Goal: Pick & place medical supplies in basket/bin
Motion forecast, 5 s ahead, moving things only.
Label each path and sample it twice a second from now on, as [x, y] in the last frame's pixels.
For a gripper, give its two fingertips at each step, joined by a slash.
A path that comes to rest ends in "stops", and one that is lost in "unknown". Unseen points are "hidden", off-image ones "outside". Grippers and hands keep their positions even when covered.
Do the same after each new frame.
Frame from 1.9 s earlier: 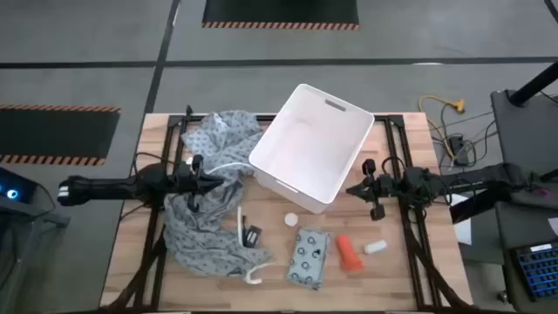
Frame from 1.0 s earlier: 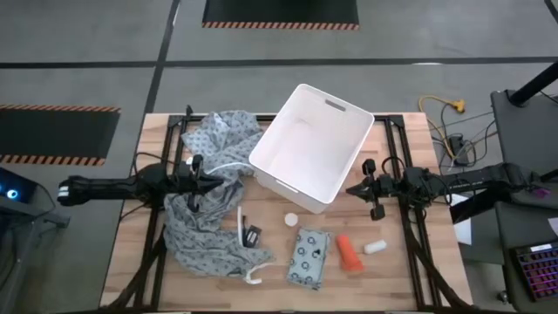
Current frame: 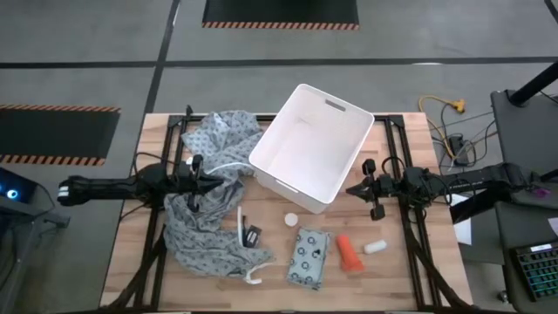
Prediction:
white gauze roll: [375, 247] [375, 247] [375, 247] [375, 247] hidden hidden hidden hidden hidden [338, 131] [346, 113]
robot's right gripper: [345, 191]/[345, 191] [346, 191]/[345, 190] [348, 181]/[348, 181] [350, 197]/[348, 190] [363, 235]/[361, 222] [375, 252]/[372, 239] [374, 254]/[371, 242] [371, 254]/[370, 249] [330, 221]/[330, 217] [331, 132]/[333, 128] [340, 115]/[343, 112]

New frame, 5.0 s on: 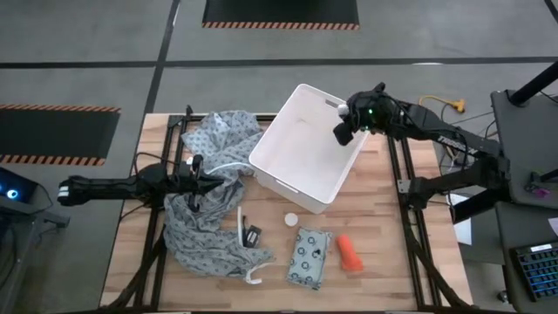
white gauze roll: [346, 113] [352, 115] [346, 133] [342, 147] stops
orange inhaler: [349, 254] [349, 254] [349, 254] [349, 254] [349, 254] [350, 255] [353, 254] [341, 224] [325, 186] [311, 155] [306, 148]
robot's right gripper: [340, 115]/[343, 112] [338, 114]/[349, 105] [335, 178]/[334, 168] [346, 241]/[352, 229] [340, 250]/[352, 238] [341, 251]/[353, 241] [345, 254]/[347, 250] [327, 158]/[329, 154] [319, 127]/[323, 123] [309, 135]/[321, 121] [313, 233]/[306, 212]

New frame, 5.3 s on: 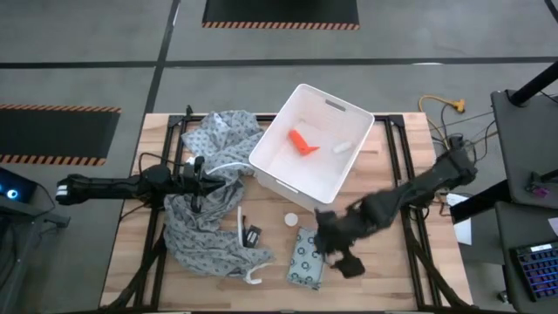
grey patterned packet: [309, 258] [309, 258] [309, 259] [306, 257] [299, 253] [293, 251] [291, 257] stops
robot's right gripper: [331, 268]/[322, 247] [328, 267]/[316, 250] [330, 269]/[317, 253] [325, 264]/[319, 255] [325, 265]/[325, 265] [298, 206]/[298, 206] [298, 195]/[297, 193] [307, 265]/[297, 247] [303, 279]/[295, 265] [306, 275]/[300, 261] [303, 264]/[299, 255]

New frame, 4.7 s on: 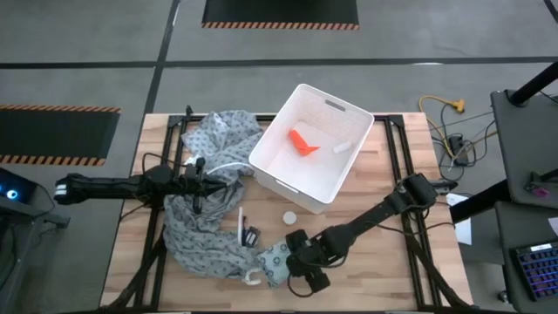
grey patterned packet: [288, 259] [289, 256] [296, 259] [288, 192] [288, 158] [300, 172] [305, 180] stops
robot's right gripper: [301, 272]/[295, 259] [302, 261]/[300, 257] [306, 266]/[306, 266] [296, 231]/[296, 231] [299, 167]/[299, 167] [302, 164]/[305, 157] [283, 190]/[280, 173] [286, 240]/[277, 224] [292, 228]/[284, 211] [291, 228]/[284, 212] [289, 234]/[283, 220]

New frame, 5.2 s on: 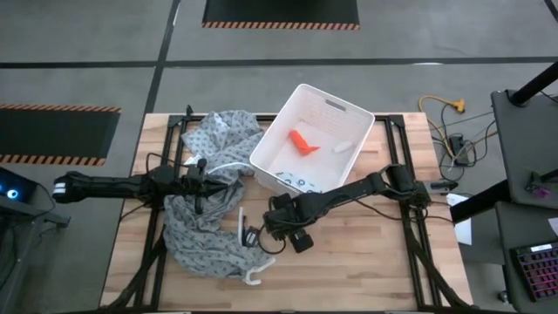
robot's right gripper: [289, 233]/[284, 221] [288, 232]/[284, 220] [260, 198]/[258, 183] [298, 129]/[302, 118] [314, 126]/[319, 118] [317, 123]/[322, 115] [313, 119]/[321, 108] [298, 130]/[300, 115] [333, 181]/[332, 171] [353, 189]/[353, 188] [354, 195]/[354, 194]

